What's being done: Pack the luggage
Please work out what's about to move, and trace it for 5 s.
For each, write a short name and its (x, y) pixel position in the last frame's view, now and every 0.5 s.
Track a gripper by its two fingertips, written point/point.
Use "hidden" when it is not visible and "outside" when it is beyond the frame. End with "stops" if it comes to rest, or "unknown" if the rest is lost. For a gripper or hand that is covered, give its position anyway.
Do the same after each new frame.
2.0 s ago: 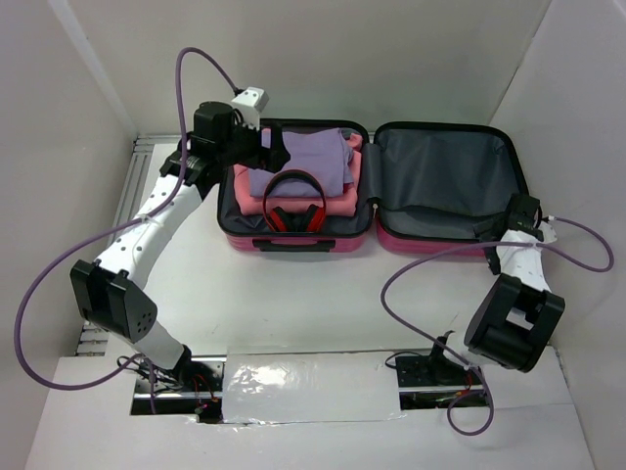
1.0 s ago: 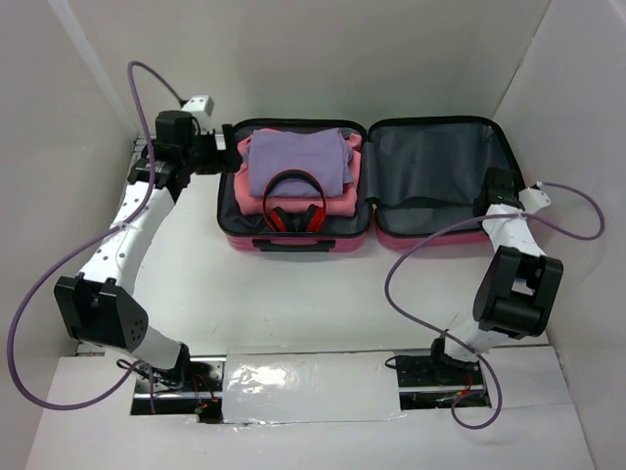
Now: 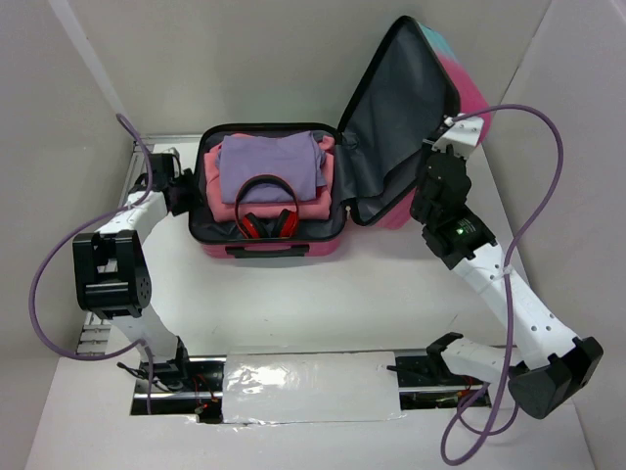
pink and teal suitcase: (340, 157) (360, 150) (380, 167) (376, 181) (364, 182) (360, 182) (350, 174) (293, 155) (280, 166) (280, 165) (256, 171)
robot's left gripper: (191, 208)/(205, 202) (211, 212)/(219, 210) (238, 206)/(247, 205) (228, 207)/(236, 205) (214, 206)/(222, 204) (214, 206)/(222, 204) (208, 205)/(217, 203) (195, 208)/(204, 207) (203, 214)/(217, 210) (190, 192)/(220, 187) (146, 215)/(178, 202)
robot's right gripper: (435, 145)/(448, 148) (331, 162)/(331, 162) (323, 169)/(323, 169) (419, 167)/(444, 184) (466, 207)/(486, 235) (456, 228)/(466, 241) (449, 197)/(461, 203) (312, 178)/(330, 175) (254, 217)/(254, 217) (317, 158)/(319, 158) (371, 137)/(375, 137)

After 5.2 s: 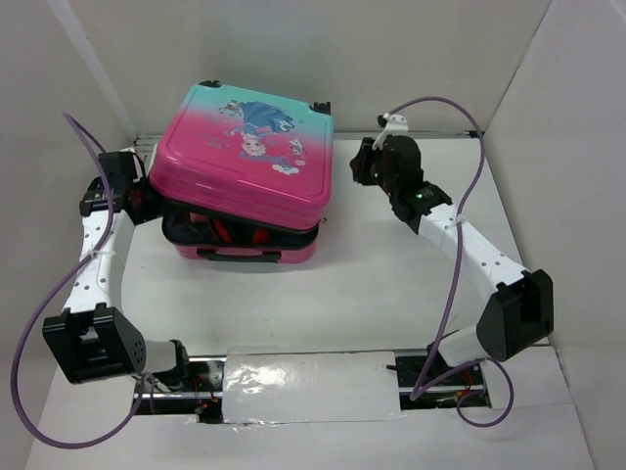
pink and teal suitcase: (246, 173) (237, 177) (246, 175) (254, 173) (258, 171) (262, 169) stops
robot's left gripper: (133, 220)/(167, 208) (94, 237)/(131, 229) (118, 248)/(152, 238) (148, 255)/(180, 243) (161, 261)/(191, 246) (167, 257)/(197, 242) (170, 258)/(201, 244) (173, 262)/(203, 248) (182, 291)/(212, 276) (180, 228)/(210, 208) (140, 192)/(168, 170)
robot's right gripper: (351, 161)/(359, 161) (333, 174)/(349, 173) (333, 173)/(350, 172) (345, 169)/(363, 170) (339, 167)/(358, 168) (268, 254)/(276, 244) (236, 244)/(238, 242) (231, 223)/(231, 223) (222, 191)/(222, 191) (281, 115)/(292, 111) (373, 93)/(395, 95)

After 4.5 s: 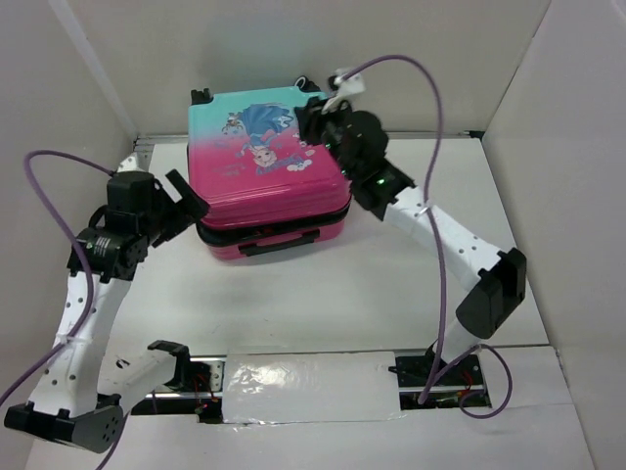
pink and teal suitcase: (267, 169) (266, 169) (266, 169) (264, 169) (261, 169) (262, 168) (275, 168) (287, 170) (287, 170) (285, 169) (281, 166)
robot's left gripper: (177, 224)/(207, 204) (137, 194)/(165, 171) (147, 218)/(171, 199) (164, 205)/(188, 190) (167, 185)/(193, 179) (170, 166)/(196, 166) (182, 175)/(208, 174) (176, 178)/(201, 174) (156, 177)/(181, 164) (185, 182)/(207, 167) (191, 162)/(215, 155)
robot's right gripper: (292, 108)/(306, 105) (376, 96)/(398, 99) (340, 154)/(361, 154) (338, 157)/(359, 157) (339, 181)/(360, 179) (333, 198)/(353, 195) (344, 210)/(373, 207) (394, 137)/(421, 143) (363, 158)/(384, 163) (346, 163)/(364, 168) (350, 187)/(367, 194)

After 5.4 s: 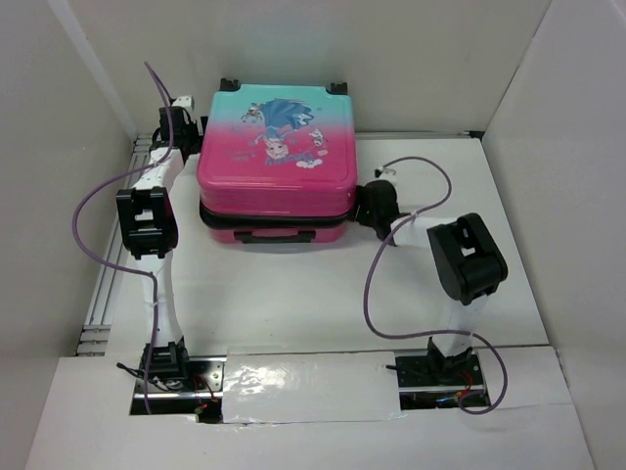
pink and teal suitcase: (279, 164) (274, 170) (282, 175) (281, 193) (281, 193) (280, 193) (280, 192) (288, 189) (282, 198) (277, 206) (284, 207)
robot's left gripper: (189, 146)/(215, 144) (202, 134)/(227, 136) (225, 127)/(247, 131) (198, 140)/(220, 131) (124, 153)/(150, 134) (133, 238)/(149, 211) (166, 244)/(184, 220) (177, 197)/(198, 184) (193, 162)/(216, 161) (196, 161)/(220, 160) (194, 176)/(218, 173)
robot's right gripper: (347, 211)/(367, 215) (326, 251)/(346, 252) (316, 283)/(339, 281) (280, 244)/(304, 224) (361, 116)/(389, 113) (369, 134)/(389, 133) (355, 173)/(355, 173) (361, 197)/(361, 197) (349, 236)/(349, 236) (358, 243)/(358, 243) (369, 199)/(369, 199)

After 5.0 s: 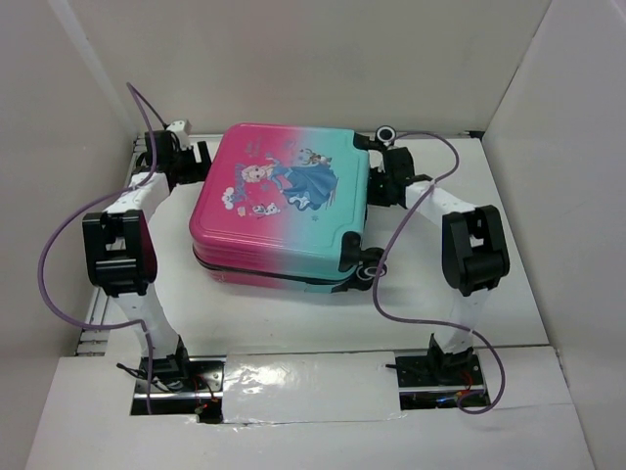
pink and teal suitcase: (284, 208) (295, 205) (298, 203) (275, 208) (270, 209) (270, 209) (270, 209) (287, 203) (303, 194) (310, 188) (315, 184)
robot's left gripper: (194, 176)/(218, 172) (197, 181)/(222, 177) (190, 163)/(218, 159) (232, 151)/(260, 152) (180, 134)/(210, 128) (129, 210)/(148, 186) (170, 256)/(186, 234) (186, 237)/(205, 220) (207, 205)/(228, 192) (214, 201)/(234, 188) (193, 193)/(214, 178)
robot's right gripper: (368, 200)/(368, 200) (374, 174)/(374, 174) (378, 152)/(379, 152) (348, 145)/(348, 145) (360, 144)/(384, 147) (375, 175)/(400, 182) (354, 202)/(376, 207) (351, 211)/(373, 218) (369, 202)/(391, 211) (374, 185)/(395, 194) (423, 154)/(443, 169)

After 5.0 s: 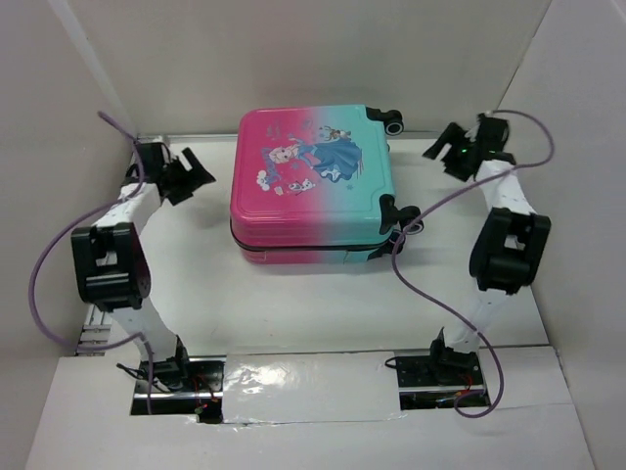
robot's left gripper: (193, 193)/(214, 178) (196, 206)/(221, 200) (237, 270)/(258, 268) (256, 273)/(283, 280) (248, 263)/(277, 266) (246, 258)/(273, 261) (253, 252)/(279, 254) (252, 253)/(278, 255) (255, 254)/(278, 256) (263, 253)/(269, 253) (263, 252)/(263, 252)
robot's right gripper: (423, 154)/(444, 169) (390, 170)/(417, 172) (330, 260)/(354, 253) (331, 275)/(361, 270) (341, 260)/(366, 257) (343, 253)/(364, 251) (346, 251)/(365, 250) (345, 253)/(357, 252) (347, 252)/(348, 252) stops

